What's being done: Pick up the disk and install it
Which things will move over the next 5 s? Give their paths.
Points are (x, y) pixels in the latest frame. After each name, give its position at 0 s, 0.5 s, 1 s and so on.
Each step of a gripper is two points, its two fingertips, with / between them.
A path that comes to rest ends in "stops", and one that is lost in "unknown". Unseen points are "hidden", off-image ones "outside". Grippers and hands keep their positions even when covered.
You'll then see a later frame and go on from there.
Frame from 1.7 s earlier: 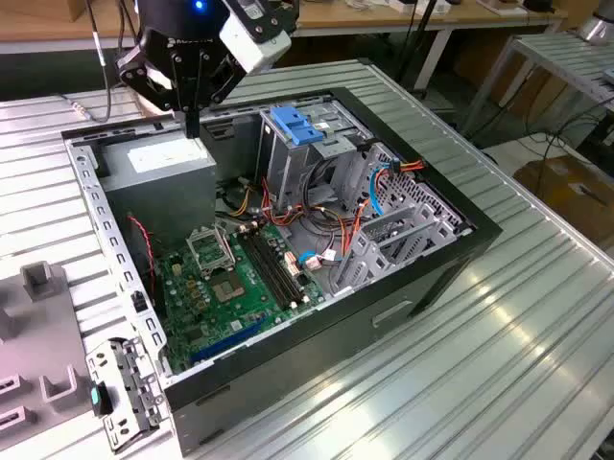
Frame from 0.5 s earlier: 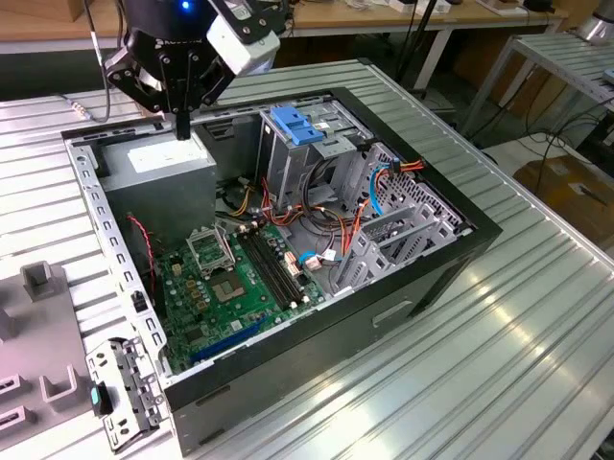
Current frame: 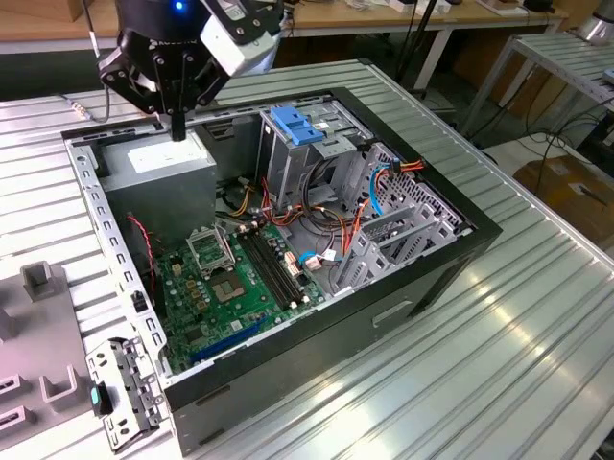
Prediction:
gripper: (181, 140)/(181, 140) (175, 141)/(175, 141) (170, 143)/(169, 143) (164, 144)/(164, 144) (159, 146)/(158, 146) (152, 147)/(151, 147) (144, 149)/(143, 149) (137, 151)/(136, 151) (130, 153)/(129, 153) (122, 155)/(121, 155) (114, 157)/(114, 157)

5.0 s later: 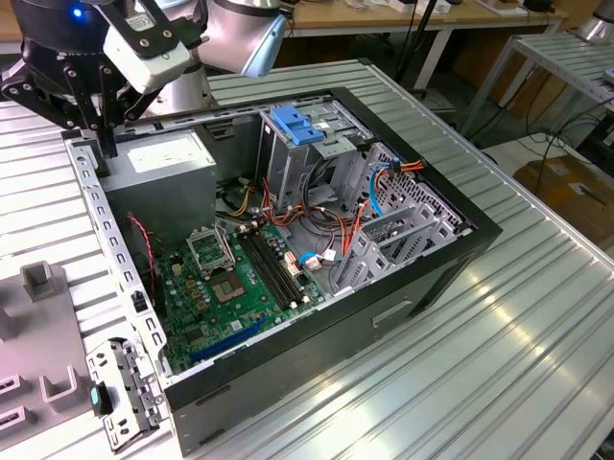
gripper: (114, 157)/(114, 157) (106, 159)/(106, 159) (94, 162)/(93, 162) (83, 162)/(82, 163) (68, 162)/(67, 162) (52, 164)/(51, 164) (34, 166)/(33, 166) (14, 167)/(13, 167) (6, 168)/(5, 168) (2, 169)/(1, 169) outside

